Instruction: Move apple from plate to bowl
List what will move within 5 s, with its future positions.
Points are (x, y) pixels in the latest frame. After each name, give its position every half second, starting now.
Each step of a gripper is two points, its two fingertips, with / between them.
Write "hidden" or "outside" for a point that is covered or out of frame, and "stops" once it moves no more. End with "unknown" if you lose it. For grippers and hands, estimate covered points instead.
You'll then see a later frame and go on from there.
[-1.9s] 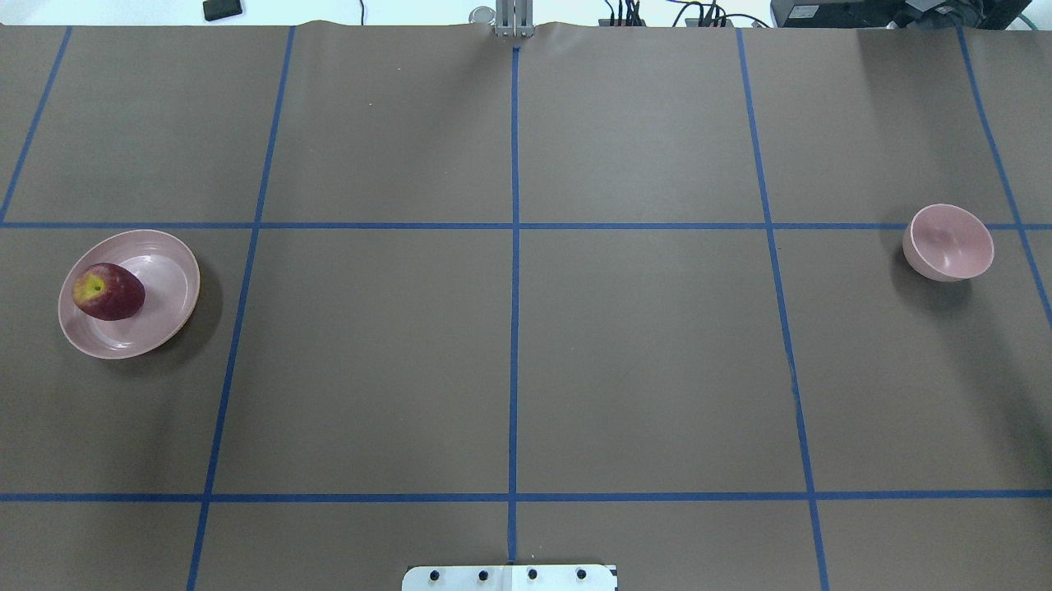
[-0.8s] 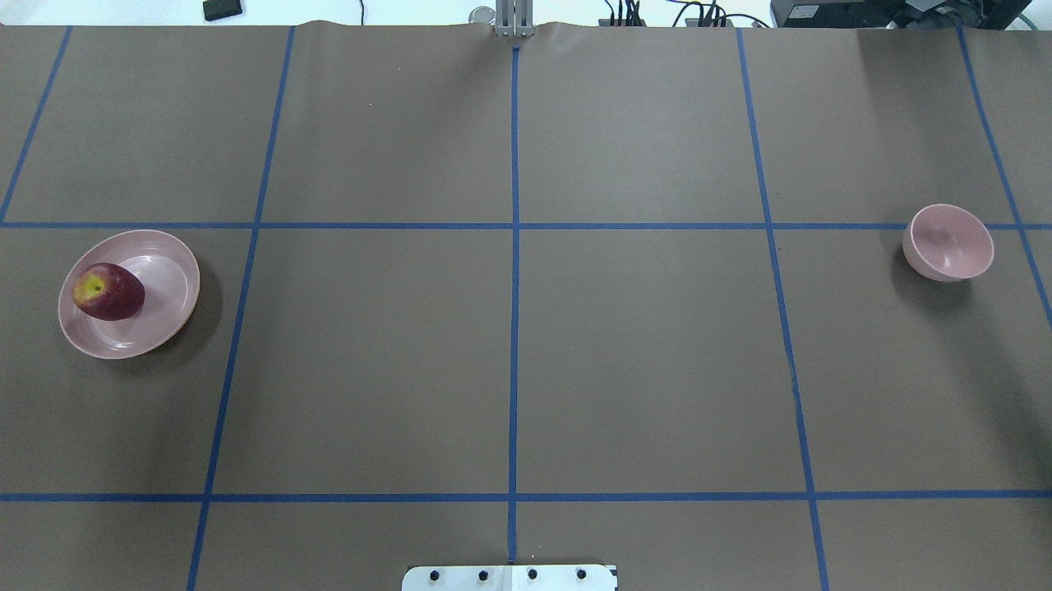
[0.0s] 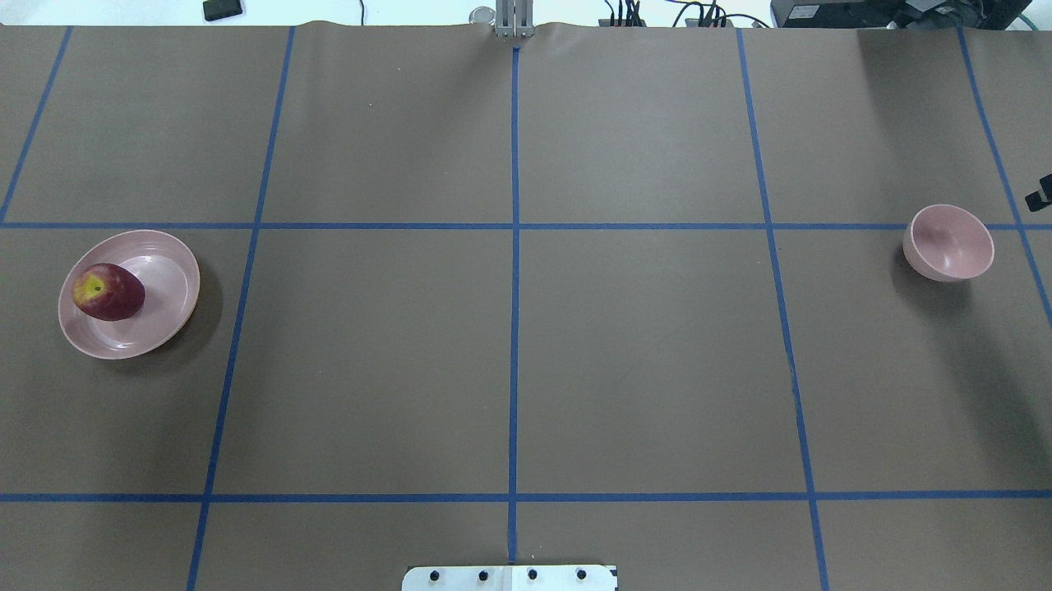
small pink bowl: (948, 243) (948, 243) (948, 243) (945, 243) (942, 243) (927, 205) (903, 142) (826, 122) (768, 128) (747, 138) (725, 147)
robot's left gripper: outside outside outside outside outside outside outside outside/(66, 225) (49, 261)/(116, 254) (63, 277)/(129, 272) (66, 291)/(132, 287)
robot's right gripper: (1036, 205)/outside (989, 211)/(1040, 206) (960, 244)/(1010, 238) (959, 251)/(1008, 246) (965, 254)/(992, 251) (966, 223)/(968, 223) (943, 149)/(945, 149) (866, 126)/(868, 126) (786, 147)/(788, 147) (763, 158)/(766, 158) (757, 163)/(760, 164)

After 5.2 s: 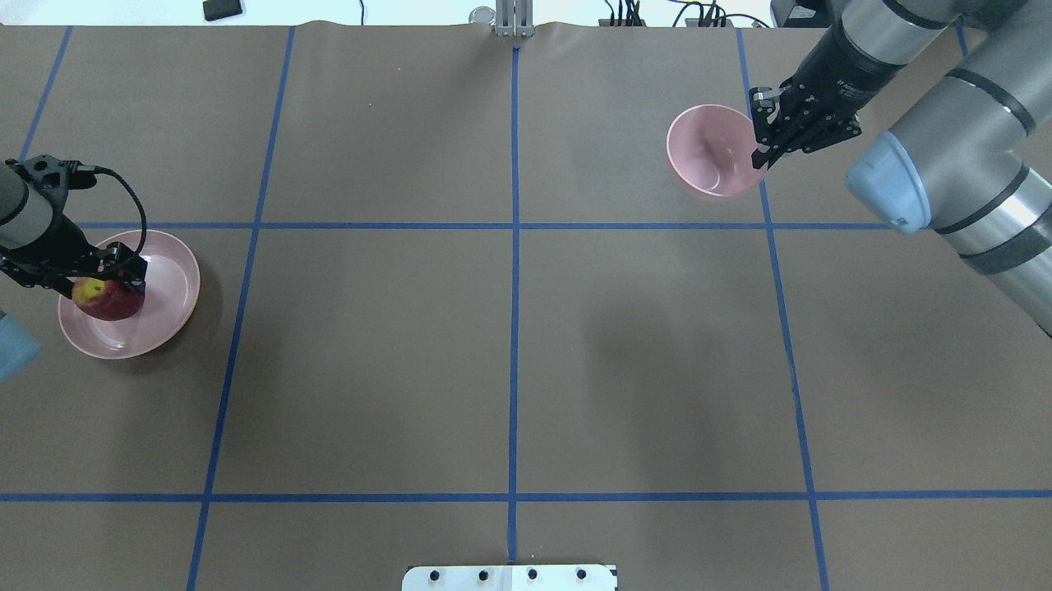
red apple: (108, 292) (116, 289) (144, 257) (195, 218) (221, 204) (237, 201) (291, 211) (376, 211) (469, 205) (486, 220) (500, 234)
small pink bowl: (715, 151) (685, 172) (623, 214) (563, 211) (528, 229) (506, 240) stops
robot's left gripper: (70, 296)/(135, 292) (81, 300)/(136, 297) (113, 264)/(169, 259) (166, 219)/(224, 214) (192, 207)/(250, 201) (205, 207)/(262, 199) (254, 218)/(311, 207) (349, 221)/(406, 207) (439, 215)/(493, 201) (464, 227)/(515, 216) (472, 241)/(521, 230)
robot's right gripper: (755, 166)/(758, 166) (728, 182)/(731, 182) (666, 221)/(669, 221) (602, 215)/(605, 215) (565, 233)/(568, 233) (545, 243)/(548, 242) (524, 215)/(559, 216) (590, 161)/(649, 169) (666, 163)/(724, 168) (690, 164)/(748, 168) (696, 161)/(753, 164)

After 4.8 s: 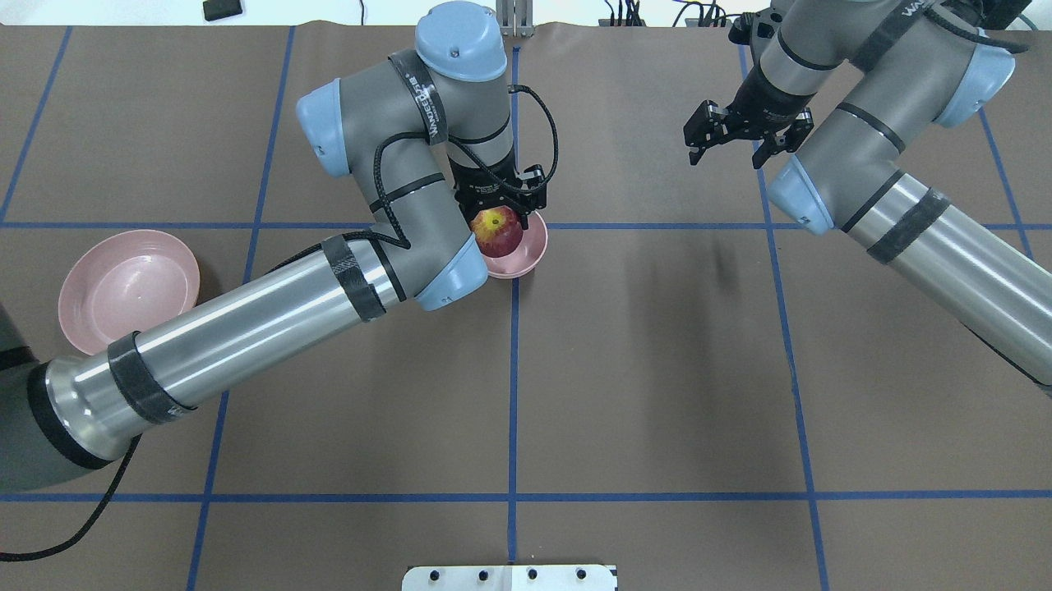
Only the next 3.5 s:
robot's left gripper: (469, 236)/(518, 224) (477, 248)/(527, 235) (443, 219)/(502, 201) (260, 172)/(323, 166) outside/(58, 138) outside outside outside
robot's right gripper: (693, 163)/(751, 166) (702, 158)/(760, 161) (740, 134)/(798, 142) (852, 117)/(914, 118) (984, 136)/(1048, 129) (1042, 179)/outside outside outside

